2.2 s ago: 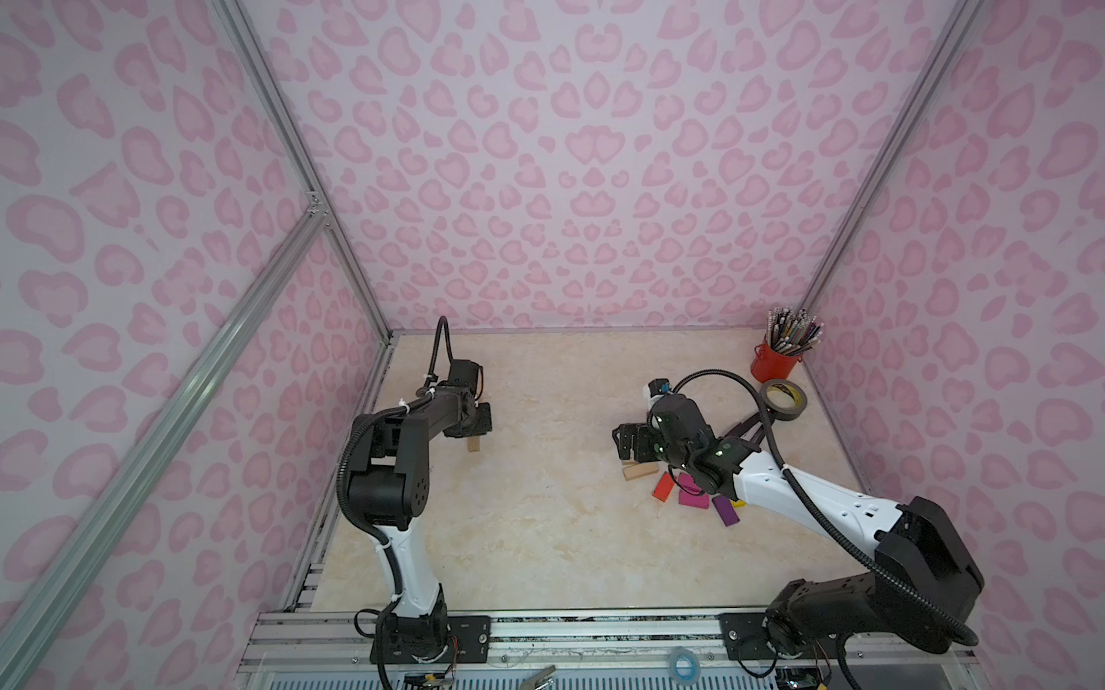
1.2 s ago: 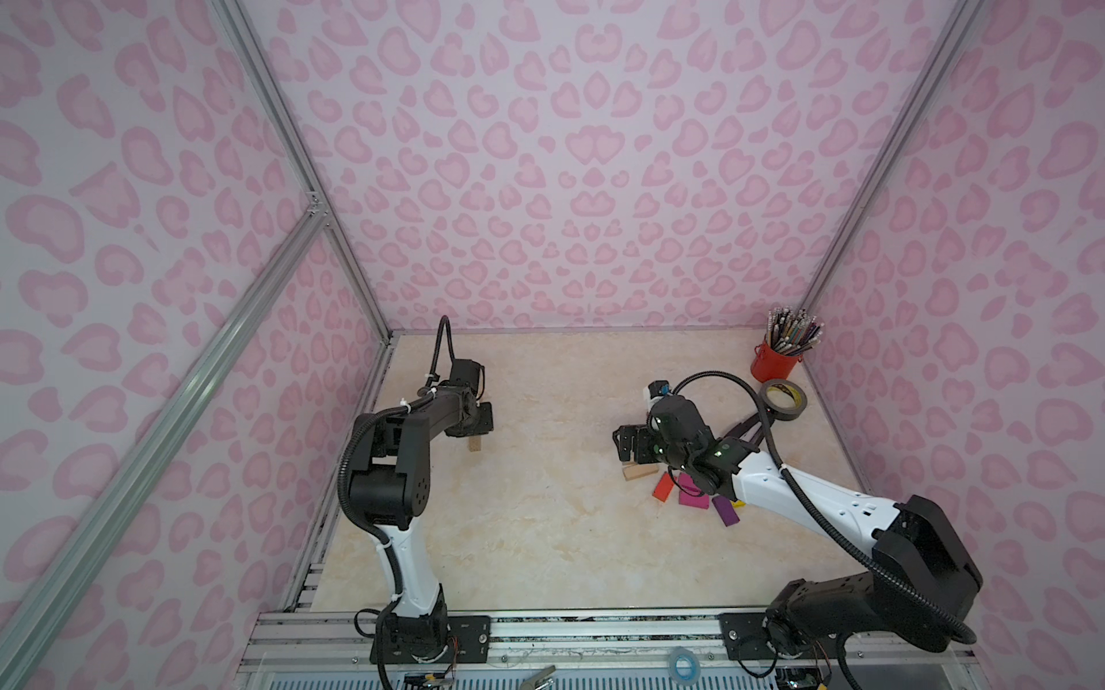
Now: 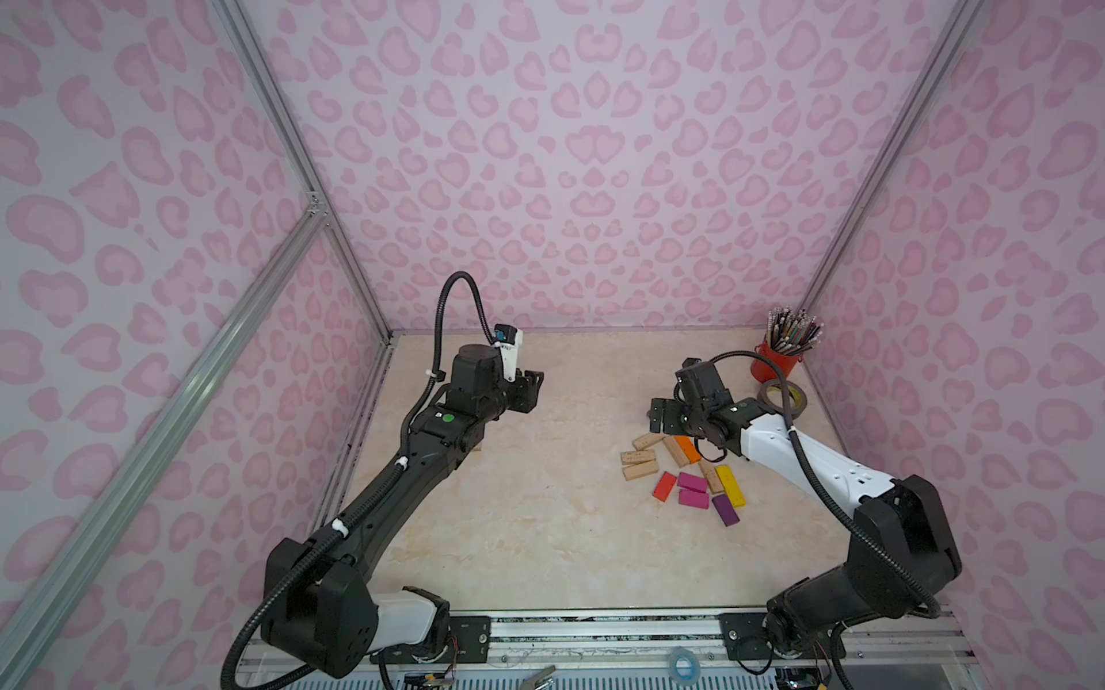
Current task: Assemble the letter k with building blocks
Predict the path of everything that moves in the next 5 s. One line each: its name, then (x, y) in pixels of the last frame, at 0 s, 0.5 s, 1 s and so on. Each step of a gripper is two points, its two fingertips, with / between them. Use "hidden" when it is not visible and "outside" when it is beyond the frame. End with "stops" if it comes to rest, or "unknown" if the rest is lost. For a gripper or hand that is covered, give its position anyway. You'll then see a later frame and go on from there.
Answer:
plain wooden block: (675, 450) (675, 450) (675, 450) hidden hidden hidden hidden hidden (554, 428) stops
robot's left gripper: (518, 371)/(542, 375) (547, 386)/(578, 419) (546, 397)/(577, 431) (548, 399)/(578, 433) (548, 399)/(578, 432) (535, 392)/(568, 419) (484, 382)/(522, 383) (465, 392)/(503, 385) (485, 391)/(514, 384) (537, 406)/(563, 402) (547, 418)/(567, 416)
robot's right gripper: (651, 415)/(694, 418) (666, 443)/(699, 441) (665, 458)/(688, 454) (669, 457)/(685, 454) (663, 461)/(678, 458) (665, 437)/(675, 436) (569, 421)/(579, 422) (547, 426)/(560, 429) (562, 417)/(581, 419) (619, 421)/(644, 418) (620, 424)/(649, 421)

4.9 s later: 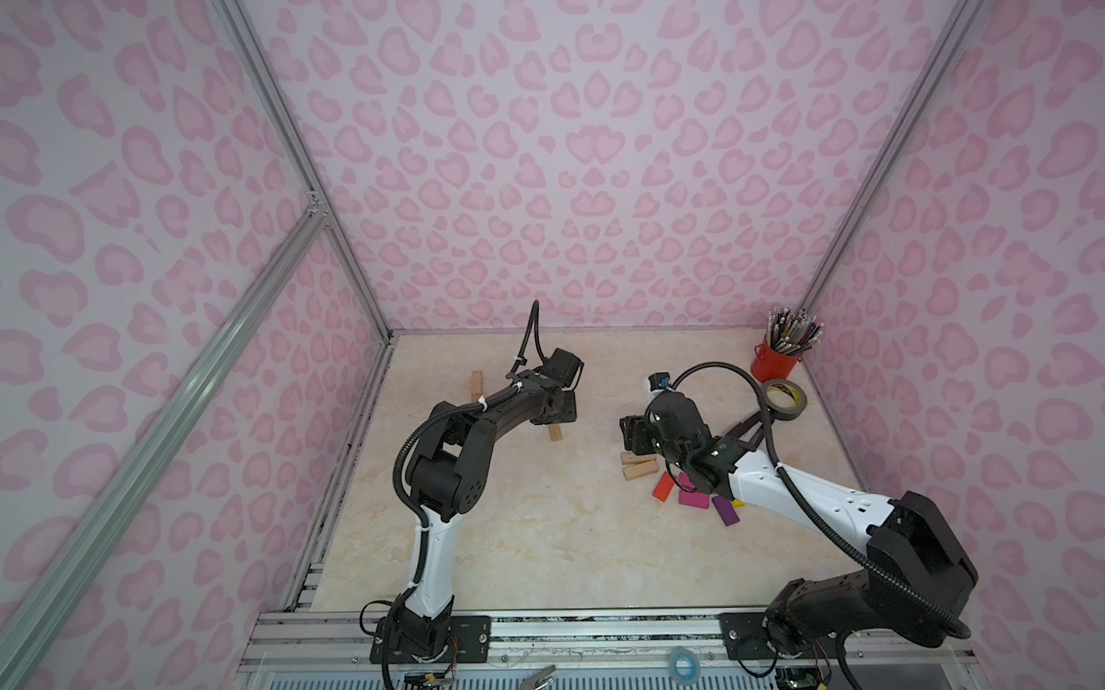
plain wooden block: (554, 428) (551, 428) (523, 405) (507, 399) (494, 395) (494, 395) (494, 393) (494, 392) (494, 392) (494, 392) hidden
robot's left gripper: (547, 414)/(568, 413) (548, 421)/(559, 421) (525, 398)/(535, 399) (512, 381)/(520, 387) (502, 387)/(510, 393) (497, 384)/(507, 392) (496, 382)/(505, 389) (497, 381)/(507, 389) (503, 355)/(520, 366) (539, 350)/(562, 360) (544, 397)/(576, 426)
robot's right gripper: (620, 422)/(650, 420) (621, 425)/(651, 422) (620, 422)/(654, 418) (622, 424)/(658, 420) (622, 423)/(658, 420) (621, 422)/(657, 419) (620, 423)/(656, 420) (620, 422)/(656, 420) (624, 418)/(661, 416) (658, 421)/(693, 422) (643, 431)/(670, 436)

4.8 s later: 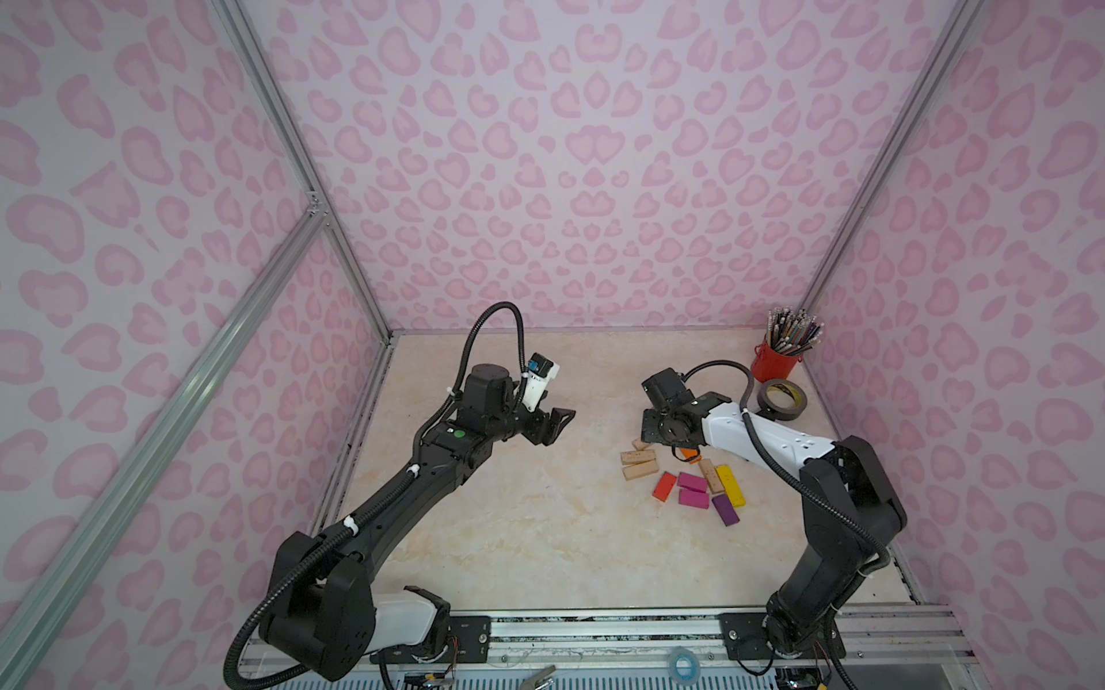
plain wooden block: (647, 440) hidden hidden hidden hidden hidden (509, 433) (507, 430) (505, 427) (502, 424) (497, 419)
robot's left gripper: (547, 393)/(574, 413) (543, 405)/(573, 437) (532, 403)/(564, 433) (455, 381)/(497, 380) (421, 391)/(459, 374) (417, 397)/(453, 379) (416, 398)/(453, 379) (418, 398)/(454, 380) (418, 397)/(454, 379) (419, 397)/(455, 379) (436, 393)/(471, 380)
robot's right gripper: (649, 430)/(679, 434) (639, 436)/(661, 441) (649, 438)/(658, 440) (584, 423)/(591, 416) (526, 446)/(531, 438) (506, 439)/(515, 429) (519, 442)/(530, 431) (519, 446)/(530, 435) (516, 442)/(523, 435) (509, 435)/(517, 429) (502, 432)/(510, 426)

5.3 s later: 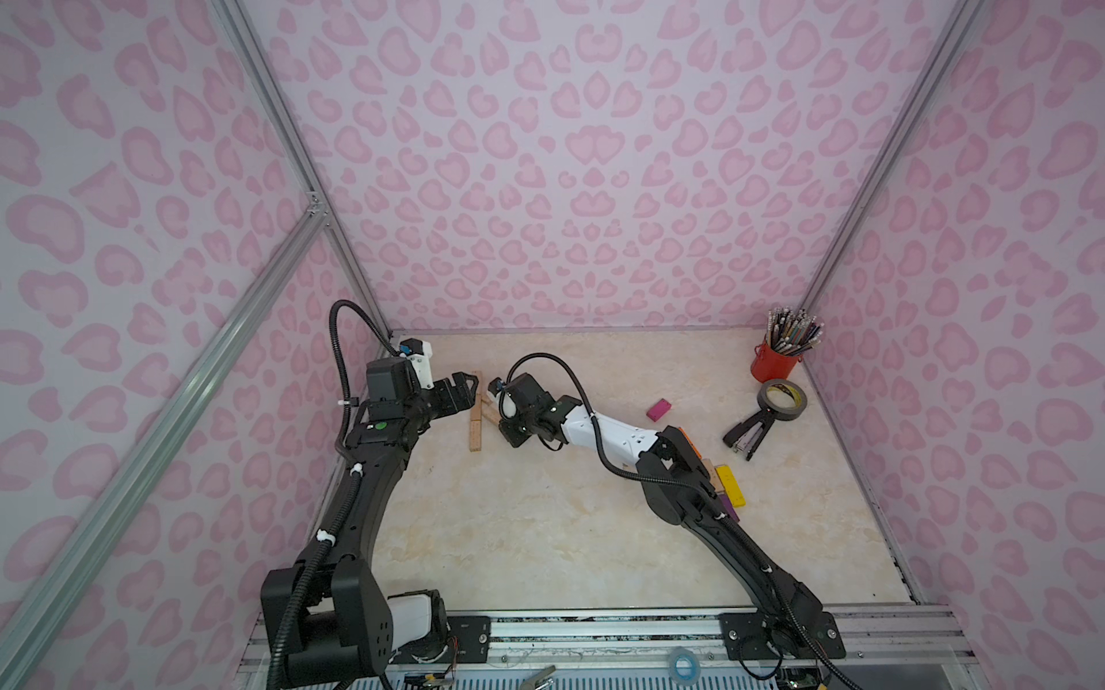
robot's left gripper: (441, 390)/(477, 380) (442, 390)/(477, 380) (441, 390)/(477, 381) (440, 391)/(476, 381) (453, 390)/(489, 384) (566, 413)/(592, 454) (565, 417)/(586, 461) stops
robot's right gripper: (500, 431)/(507, 425) (499, 431)/(507, 425) (498, 431)/(507, 424) (495, 432)/(506, 423) (525, 423)/(551, 406) (612, 429)/(644, 414) (633, 460)/(662, 436) (636, 465)/(657, 447) (635, 460)/(648, 450) (631, 465)/(648, 451) (639, 454)/(646, 449)

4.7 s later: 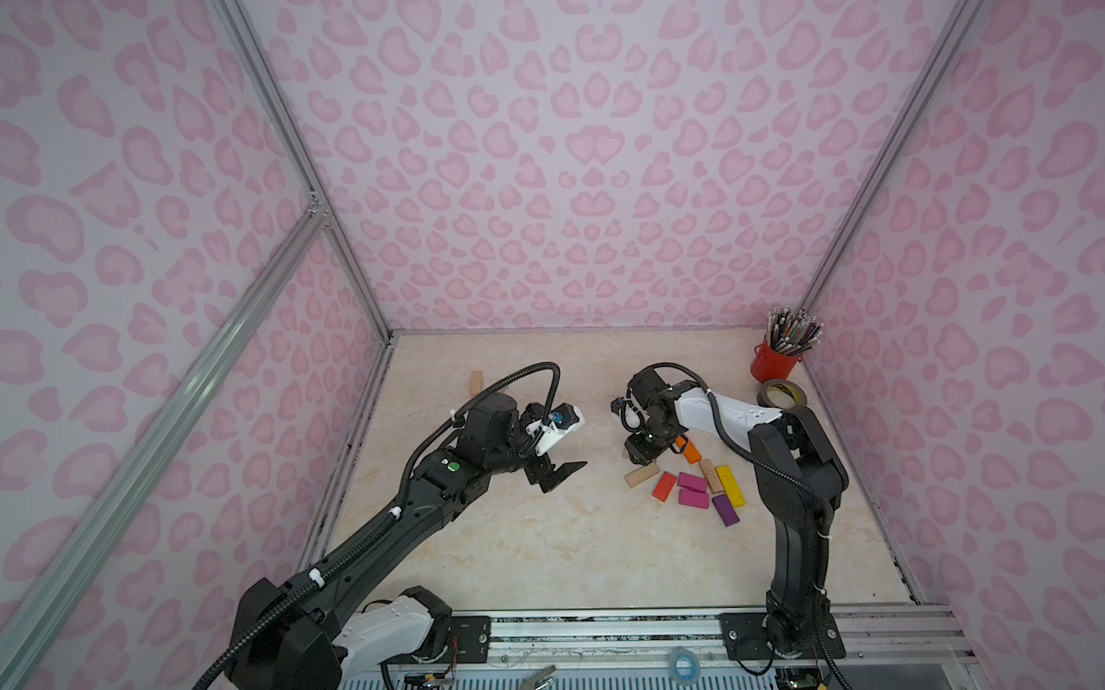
plain wooden block: (639, 457) hidden hidden hidden hidden hidden hidden (565, 390) stops
robot's left gripper: (564, 419)/(585, 463) (541, 402)/(571, 437) (490, 381)/(531, 391) (485, 381)/(527, 389) (482, 380)/(524, 387) (481, 379)/(523, 387) (480, 380)/(522, 387) (514, 389)/(550, 412) (566, 416)/(590, 458) stops
robot's right gripper: (634, 462)/(648, 451) (630, 438)/(637, 435) (566, 402)/(574, 401) (558, 390)/(566, 390) (558, 390)/(569, 390) (560, 390)/(570, 391) (556, 382)/(575, 384) (598, 386)/(627, 383) (688, 440)/(718, 441) (708, 462)/(732, 464) (694, 464)/(714, 463)

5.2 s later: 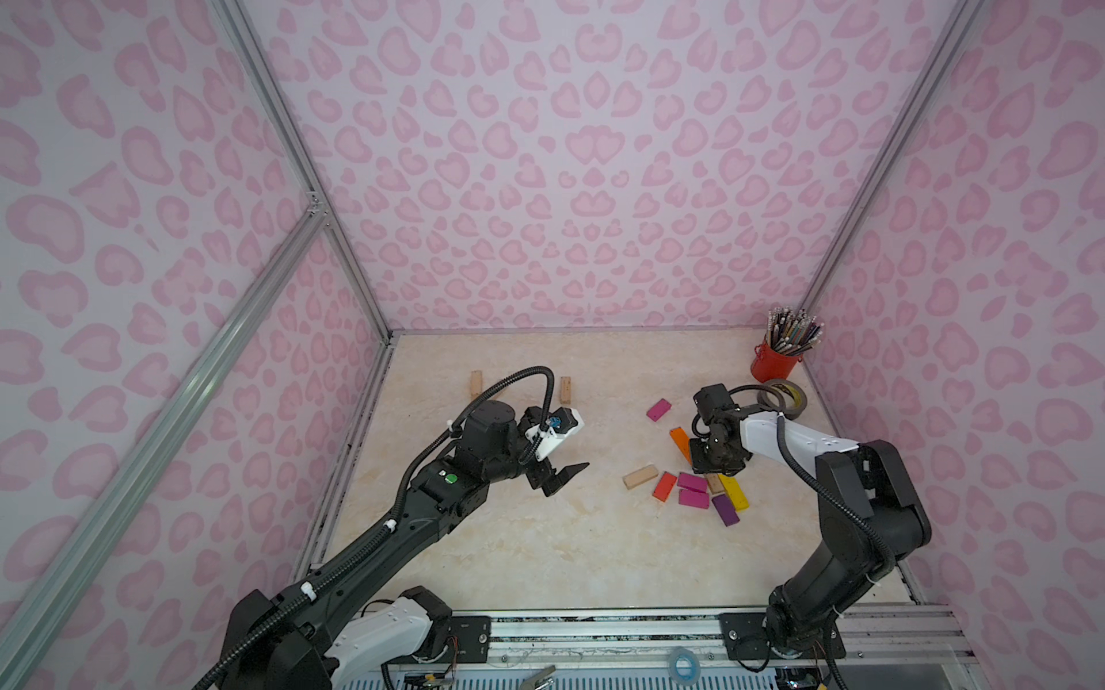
plain wooden block: (713, 478) (710, 468) (649, 440) (590, 423) (576, 423) (568, 423) stops
robot's left gripper: (564, 420)/(587, 464) (562, 420)/(586, 464) (538, 403)/(571, 437) (505, 391)/(546, 410) (502, 391)/(542, 406) (501, 383)/(533, 383) (544, 398)/(565, 395) (563, 404)/(582, 403) (564, 416)/(580, 416) stops
robot's right gripper: (695, 467)/(714, 467) (704, 472)/(714, 472) (646, 421)/(656, 422) (574, 409)/(583, 410) (563, 414)/(574, 416) (571, 398)/(591, 401) (614, 419)/(652, 417) (618, 435)/(659, 434) stops

